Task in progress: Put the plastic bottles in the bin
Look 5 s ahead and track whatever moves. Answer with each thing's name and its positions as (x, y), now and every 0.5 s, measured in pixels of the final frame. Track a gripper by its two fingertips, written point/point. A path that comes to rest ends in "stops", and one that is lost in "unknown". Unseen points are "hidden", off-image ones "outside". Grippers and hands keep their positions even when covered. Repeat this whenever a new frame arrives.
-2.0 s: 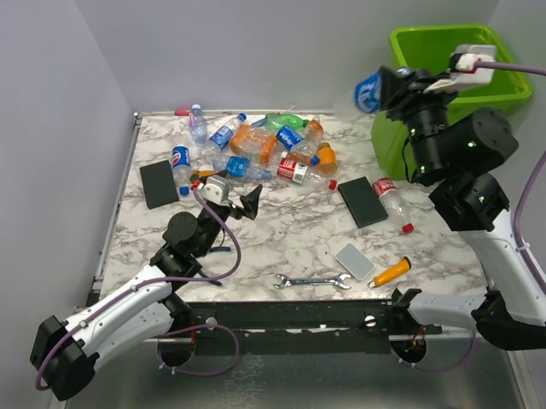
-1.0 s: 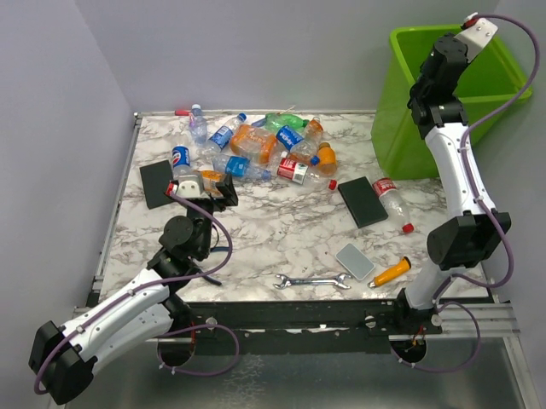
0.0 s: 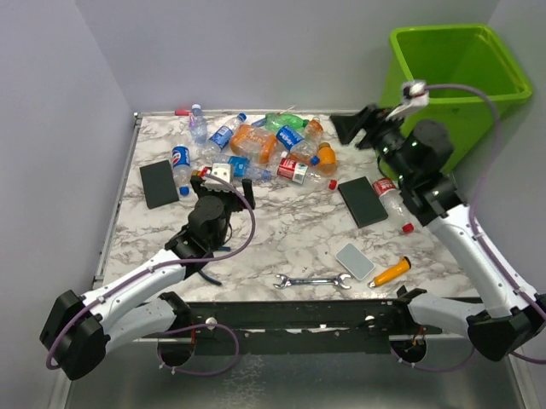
small orange juice bottle: (210, 181) hidden (215, 181) (213, 184) (229, 182) (259, 177) (277, 196) (277, 201) stops
robot's left gripper: (216, 177)/(249, 180) (207, 186)/(232, 172) (199, 189)/(214, 167) (204, 196)/(216, 174) (206, 196)/(215, 182) (229, 155)/(246, 155) (271, 201)/(282, 216) (271, 198)/(284, 214) (271, 196)/(284, 211) (270, 194)/(290, 218) (279, 202)/(291, 217)
robot's right gripper: (333, 115)/(355, 114) (323, 196)/(341, 196) (326, 207)/(342, 207) (327, 206)/(344, 206) (328, 206)/(344, 206) (323, 191)/(339, 186) (301, 189)/(312, 182) (287, 185)/(300, 181) (281, 186)/(290, 184) (278, 182)/(286, 179) (274, 188)/(281, 185)

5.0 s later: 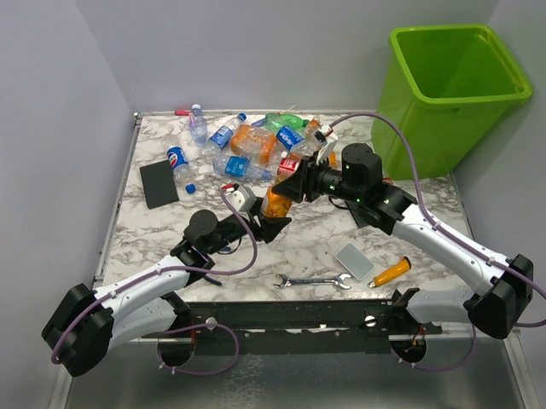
small orange juice bottle: (278, 200) (278, 199) (279, 199) (282, 193) (365, 105) (454, 49) (461, 44) hidden hidden hidden hidden
robot's left gripper: (279, 202)/(291, 217) (278, 200)/(291, 214) (277, 198)/(290, 213) (272, 193)/(292, 214) (235, 175)/(265, 186) (225, 176)/(256, 184) (224, 178)/(256, 185) (225, 179)/(256, 186) (220, 174)/(253, 177) (194, 177)/(223, 167) (181, 181)/(206, 169)
robot's right gripper: (274, 189)/(281, 185) (269, 181)/(279, 179) (267, 176)/(276, 174) (273, 181)/(280, 179) (384, 58)/(402, 59) (476, 18)/(493, 28) (476, 15)/(496, 35) outside/(490, 21) (335, 85)/(366, 90) (310, 213)/(329, 217) (308, 223)/(326, 223)

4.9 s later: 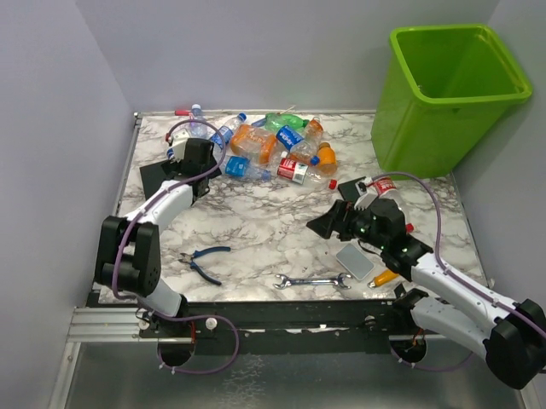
clear Pepsi bottle with blue cap: (178, 163) (178, 163) (178, 163) (200, 171) (255, 193) (310, 215) (314, 232) (313, 240) (311, 246) (320, 232) (328, 190)
robot's left gripper: (182, 181)/(207, 168) (176, 189)/(196, 181) (181, 189)/(194, 184) (187, 187)/(195, 184) (258, 179)/(266, 184) (272, 212)/(274, 221) (267, 213)/(266, 220) (270, 221)/(267, 227) (272, 220)/(270, 226) (273, 207)/(271, 231) (272, 176)/(299, 203)
robot's right gripper: (308, 223)/(326, 223) (310, 226)/(328, 224) (311, 223)/(330, 221) (314, 218)/(334, 216) (318, 186)/(340, 180) (319, 175)/(344, 163) (303, 232)/(318, 215) (286, 247)/(300, 231) (278, 249)/(289, 236) (289, 232)/(299, 224) (313, 168)/(324, 162)

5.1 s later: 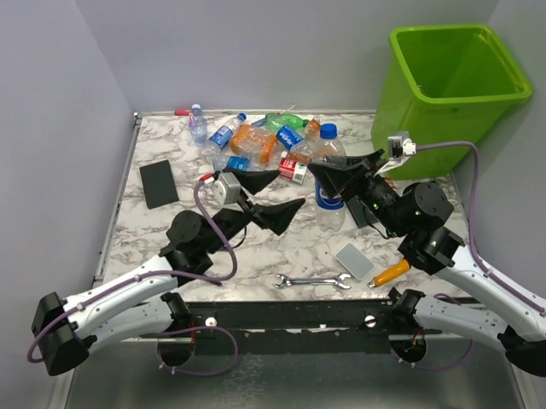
clear Pepsi bottle with blue cap: (329, 180) (321, 177) (316, 181) (306, 186) (301, 185) (321, 157) (420, 65) hidden hidden hidden hidden
robot's left gripper: (282, 172)/(304, 198) (322, 186)/(322, 209) (328, 195)/(328, 205) (307, 195)/(313, 207) (294, 200)/(301, 212) (278, 189)/(299, 215) (243, 175)/(273, 189) (225, 173)/(258, 180) (227, 175)/(259, 182) (224, 180)/(257, 185) (237, 173)/(266, 172)
robot's right gripper: (311, 162)/(322, 156) (306, 159)/(314, 152) (298, 165)/(310, 153) (314, 156)/(338, 142) (301, 162)/(316, 156) (312, 154)/(319, 152) (518, 11)/(531, 20) (486, 0)/(496, 8) (447, 17)/(473, 38) (370, 31)/(401, 37) (333, 179)/(355, 181)

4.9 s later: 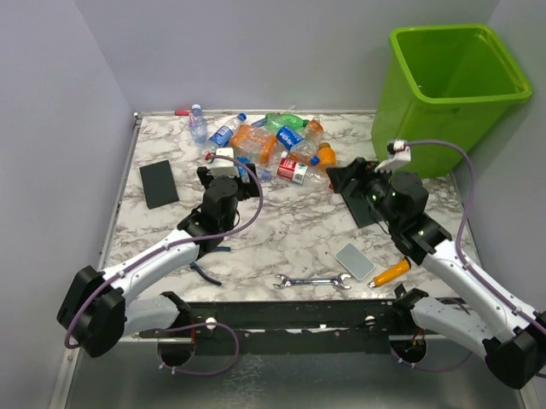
water bottle with light blue label: (241, 167) (241, 167) (241, 167) (242, 168) (251, 166) (261, 163) (270, 161) (283, 168) (296, 189) (293, 207) (289, 209)
robot's left gripper: (224, 174)/(255, 172) (248, 178)/(270, 164) (228, 182)/(241, 161) (228, 172)/(232, 165) (224, 168)/(227, 164) (244, 156)/(247, 156) (260, 156)/(262, 157) (244, 158)/(261, 158) (266, 183)/(283, 212) (287, 198)/(287, 224) (290, 202)/(289, 209)
robot's right gripper: (330, 166)/(352, 168) (344, 194)/(365, 197) (345, 198)/(366, 201) (344, 200)/(366, 203) (344, 195)/(366, 197) (304, 204)/(320, 198) (281, 200)/(294, 191) (284, 198)/(289, 196) (316, 221)/(323, 220) (305, 234)/(310, 233) (305, 237)/(309, 236)

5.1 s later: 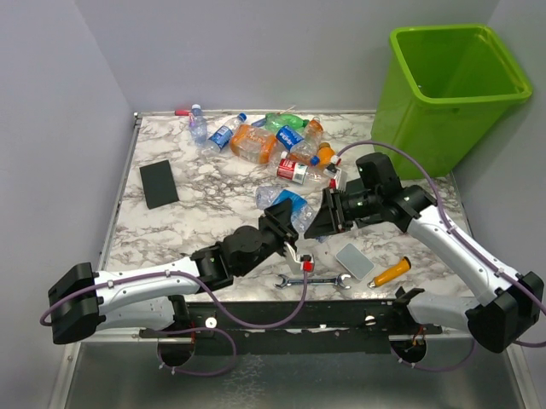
water bottle with light blue label: (289, 209) (295, 202) (304, 206) (312, 218) (326, 174) (383, 82) (447, 30) (473, 54) hidden hidden hidden
robot's left gripper: (290, 201)/(289, 207) (290, 196)/(294, 203) (314, 213)/(317, 218) (317, 216)/(319, 221) (300, 202)/(314, 219) (253, 175)/(279, 185) (252, 178)/(279, 188) (250, 177)/(279, 188) (250, 178)/(279, 188) (235, 178)/(267, 183) (223, 170)/(255, 167)
robot's right gripper: (306, 236)/(310, 236) (330, 198)/(345, 183) (321, 181)/(337, 166) (310, 184)/(322, 174) (317, 174)/(323, 170) (424, 20)/(437, 23) (496, 2)/(505, 11) (501, 31)/(510, 42) outside/(499, 19) (371, 42)/(404, 49) (323, 177)/(351, 181)

